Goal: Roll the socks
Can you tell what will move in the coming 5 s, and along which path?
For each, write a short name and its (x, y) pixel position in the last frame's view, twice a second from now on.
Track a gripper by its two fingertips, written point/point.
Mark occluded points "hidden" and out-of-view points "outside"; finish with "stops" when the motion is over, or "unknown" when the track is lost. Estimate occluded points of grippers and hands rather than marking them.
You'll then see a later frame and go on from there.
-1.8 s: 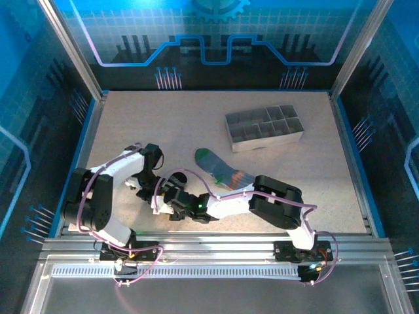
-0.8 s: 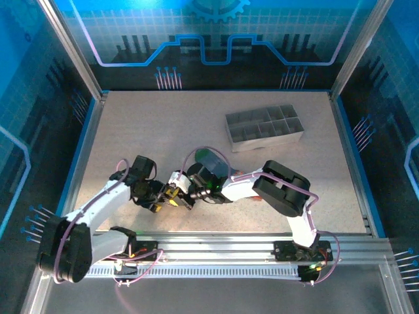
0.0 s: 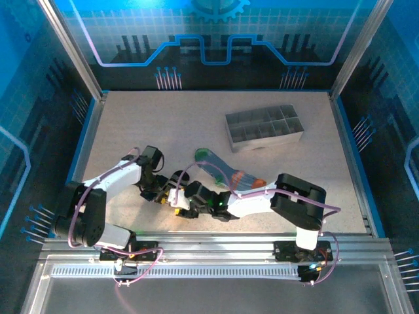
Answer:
robot's left gripper: (164, 201)/(167, 198) (163, 201)/(167, 196) (155, 196)/(165, 181) (164, 203)/(172, 191) (170, 199)/(174, 192) (169, 198)/(174, 192) (165, 199)/(174, 188) (161, 192)/(169, 172) (165, 198)/(173, 182) (172, 189)/(177, 183) (164, 204)/(168, 199)
robot's right gripper: (178, 208)/(181, 194) (173, 200)/(173, 197) (176, 199)/(176, 197) (177, 197)/(178, 196) (185, 203)/(190, 192) (175, 199)/(178, 187) (175, 194)/(175, 193) (179, 189)/(179, 188) (181, 186)/(181, 186) (183, 185)/(184, 183) (182, 208)/(185, 194)

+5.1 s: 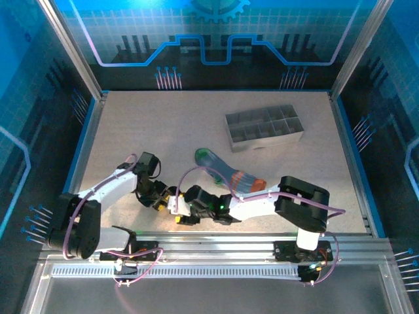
black striped sock: (170, 198) (167, 198) (166, 196) (169, 193) (172, 190) (175, 187) (175, 188) (174, 189) (172, 189) (177, 180) (192, 158)
robot's left gripper: (163, 207)/(167, 201) (163, 207)/(167, 202) (156, 207)/(166, 192) (156, 203)/(165, 187) (163, 196)/(172, 181) (171, 190)/(176, 183) (170, 191)/(175, 185) (170, 191)/(175, 185) (170, 191)/(175, 185) (158, 196)/(173, 177) (148, 184)/(161, 163)
robot's right gripper: (178, 216)/(181, 200) (171, 211)/(173, 200) (170, 201)/(171, 198) (177, 191)/(178, 189) (179, 189)/(180, 188) (186, 190)/(192, 185) (182, 188)/(195, 185) (175, 188)/(186, 187) (173, 192)/(180, 191) (173, 192)/(173, 192) (183, 180)/(184, 180)

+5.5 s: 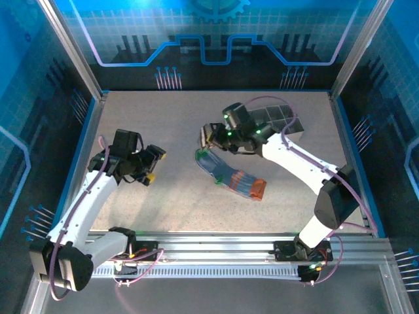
black striped sock: (207, 136) (253, 127) (247, 132) (241, 136) (238, 137) (236, 137) (233, 136) (230, 136) stops
robot's left gripper: (155, 174)/(164, 157) (184, 156)/(192, 143) (183, 157)/(191, 145) (180, 161)/(188, 148) (179, 163)/(186, 150) (178, 165)/(186, 152) (178, 165)/(186, 152) (183, 164)/(191, 151) stops
robot's right gripper: (212, 141)/(213, 141) (257, 126)/(258, 127) (254, 130)/(255, 130) (243, 136)/(244, 136) (239, 136)/(240, 136) (238, 136)/(239, 137) (234, 138)/(235, 138) (231, 137)/(232, 138) stops

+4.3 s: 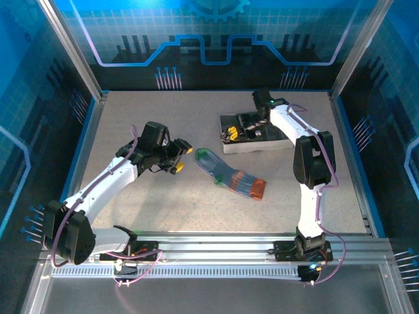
blue sock with orange cuff: (230, 175) (230, 175) (230, 175) (230, 175) (230, 175) (230, 175) (230, 175) (230, 175) (229, 176) (211, 177) (201, 176)
robot's left gripper: (183, 164)/(191, 151) (183, 163)/(190, 150) (183, 163)/(190, 150) (183, 163)/(190, 150) (183, 164)/(190, 150) (180, 167)/(188, 154) (179, 169)/(186, 156) (199, 180)/(208, 169) (213, 182)/(222, 171) (192, 166)/(199, 154) (176, 159)/(184, 146)
robot's right gripper: (230, 136)/(230, 137) (230, 138)/(230, 139) (231, 139)/(231, 140) (233, 130)/(236, 141) (238, 119)/(241, 127) (224, 126)/(227, 132) (225, 121)/(229, 129) (258, 149)/(267, 156) (253, 173)/(263, 180) (216, 191)/(227, 194) (203, 181)/(218, 170)

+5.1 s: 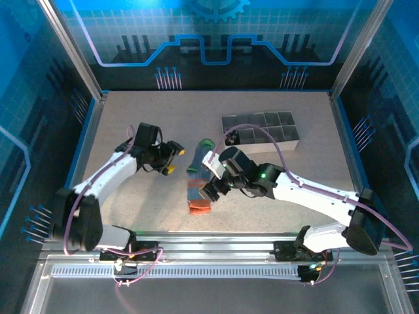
blue sock with orange cuff: (200, 176) (200, 176) (199, 176) (199, 175) (199, 171) stops
robot's left gripper: (174, 166)/(182, 153) (167, 200)/(175, 186) (167, 201)/(175, 187) (167, 201)/(175, 187) (175, 201)/(181, 191) (190, 196)/(194, 189) (188, 193)/(190, 190) (185, 193)/(187, 190) (180, 193)/(186, 184) (170, 198)/(176, 185) (181, 200)/(186, 186)
robot's right gripper: (203, 188)/(217, 169) (213, 216)/(210, 197) (205, 206)/(204, 204) (200, 199)/(200, 198) (202, 195)/(202, 195) (201, 195)/(202, 194) (206, 196)/(209, 189) (201, 204)/(200, 192) (197, 193)/(196, 193) stops

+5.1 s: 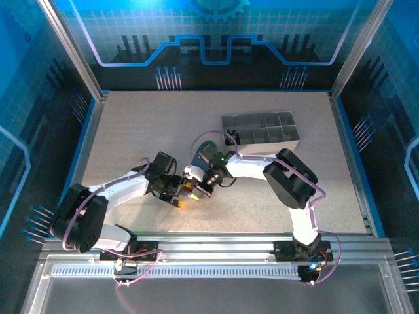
blue sock with orange cuff: (198, 169) (196, 171) (193, 175) stops
robot's left gripper: (183, 201)/(189, 188) (185, 200)/(186, 197) (178, 203)/(179, 202) (179, 202)/(179, 201) (166, 197)/(173, 179) (170, 198)/(175, 187) (175, 200)/(180, 191) (178, 196)/(178, 195) (174, 201)/(174, 200) (174, 200)/(175, 200) (171, 199)/(176, 191)
robot's right gripper: (194, 196)/(195, 195) (194, 198)/(194, 198) (198, 211)/(199, 198) (187, 204)/(186, 198) (185, 200)/(185, 199) (185, 197)/(185, 197) (187, 196)/(187, 196) (193, 198)/(197, 192) (188, 208)/(188, 192) (184, 207)/(184, 197) (186, 198)/(186, 198)

